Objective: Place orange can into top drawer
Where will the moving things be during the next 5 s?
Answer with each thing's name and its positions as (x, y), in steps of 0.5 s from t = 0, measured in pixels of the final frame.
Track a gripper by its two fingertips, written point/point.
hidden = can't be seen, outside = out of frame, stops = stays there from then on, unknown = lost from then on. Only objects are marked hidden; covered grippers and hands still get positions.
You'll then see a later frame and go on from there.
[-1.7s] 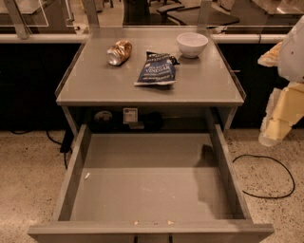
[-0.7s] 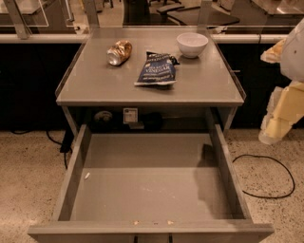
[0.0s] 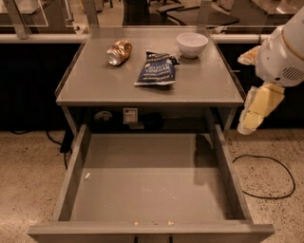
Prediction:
robot gripper: (238, 60)/(243, 131) (223, 61)/(226, 124) (207, 53)/(211, 109) (193, 38)/(198, 89) (184, 29)/(189, 81) (175, 28)/(181, 79) (166, 30)/(174, 80) (152, 32)/(166, 81) (145, 25)/(161, 76) (135, 24)/(154, 76) (131, 28)/(150, 79)

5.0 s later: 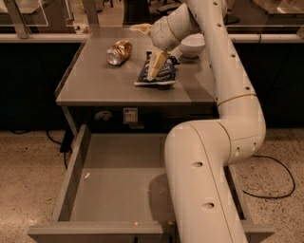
blue chip bag: (157, 70) (157, 71) (156, 70) (156, 70) (153, 71) (153, 72) (151, 71) (147, 71) stops
robot gripper: (131, 28)/(150, 79) (122, 30)/(144, 81) (119, 24)/(143, 78) (121, 20)/(144, 74) (117, 26)/(140, 78) (117, 26)/(139, 79) (114, 26)/(138, 79) (110, 26)/(133, 78) (108, 26)/(129, 77) (102, 20)/(129, 73) (102, 17)/(132, 70)

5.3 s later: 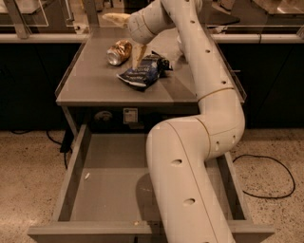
orange can: (119, 53) (119, 53) (119, 53) (118, 53) (117, 52) (116, 52) (116, 52) (116, 52) (117, 53) (115, 51) (114, 50)
blue chip bag: (145, 71) (144, 69) (144, 69) (140, 68) (135, 68) (134, 68) (137, 70) (136, 70) (132, 70) (131, 70) (129, 69)
robot gripper: (103, 17)/(134, 69) (102, 17)/(133, 69) (101, 13)/(134, 66) (97, 16)/(129, 67) (94, 20)/(123, 67) (91, 22)/(121, 68) (92, 22)/(124, 70) (90, 23)/(123, 69) (85, 24)/(120, 68) (86, 27)/(117, 66) (90, 37)/(107, 62)

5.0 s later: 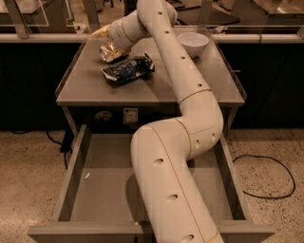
robot gripper: (90, 37)/(107, 62) (96, 47)/(103, 57) (93, 41)/(106, 60) (87, 31)/(113, 66) (84, 23)/(119, 68) (84, 24)/(119, 68) (85, 24)/(120, 68) (82, 27)/(122, 64) (91, 29)/(130, 61) (100, 34)/(130, 57) (107, 42)/(117, 51)

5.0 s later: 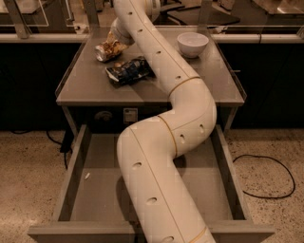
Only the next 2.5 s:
orange can: (110, 50) (110, 50) (111, 50) (109, 46) (105, 36) (106, 36)
robot gripper: (107, 42)/(117, 51) (107, 42)/(117, 50) (109, 41)/(118, 49) (111, 34)/(119, 42) (116, 20)/(123, 27) (116, 20)/(123, 27)

